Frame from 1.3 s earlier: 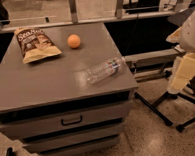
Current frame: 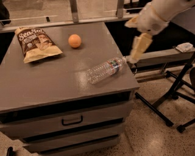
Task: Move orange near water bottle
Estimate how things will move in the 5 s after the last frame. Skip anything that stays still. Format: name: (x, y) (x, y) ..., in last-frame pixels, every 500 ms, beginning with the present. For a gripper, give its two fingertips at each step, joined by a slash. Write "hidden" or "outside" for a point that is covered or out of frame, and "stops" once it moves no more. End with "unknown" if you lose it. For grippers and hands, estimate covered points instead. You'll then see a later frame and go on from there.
orange: (74, 41) (74, 41) (74, 41) (74, 41) (74, 41) (74, 41) (73, 42) (72, 43) (73, 42) (75, 41) (79, 40)
robot gripper: (132, 62)/(130, 57) (105, 54)/(105, 48) (86, 49)/(87, 43) (84, 49)/(85, 42) (76, 48)/(77, 40) (67, 47)/(70, 39) (65, 47)/(68, 39) (65, 48)/(68, 40) (67, 48)/(70, 40) (70, 46)/(72, 38) (74, 44)/(76, 37)

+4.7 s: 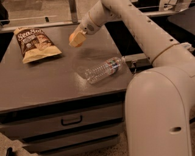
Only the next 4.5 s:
orange: (76, 40) (80, 43) (84, 51) (85, 55) (87, 58) (90, 63) (94, 63) (91, 63) stops
robot gripper: (71, 45)/(73, 37) (75, 47)/(78, 40) (78, 56)/(81, 48) (79, 59)/(82, 52) (80, 63)/(83, 55) (80, 69)/(84, 58) (79, 70)/(84, 58) (77, 66)/(82, 54) (77, 61)/(82, 51) (75, 55)/(79, 47)

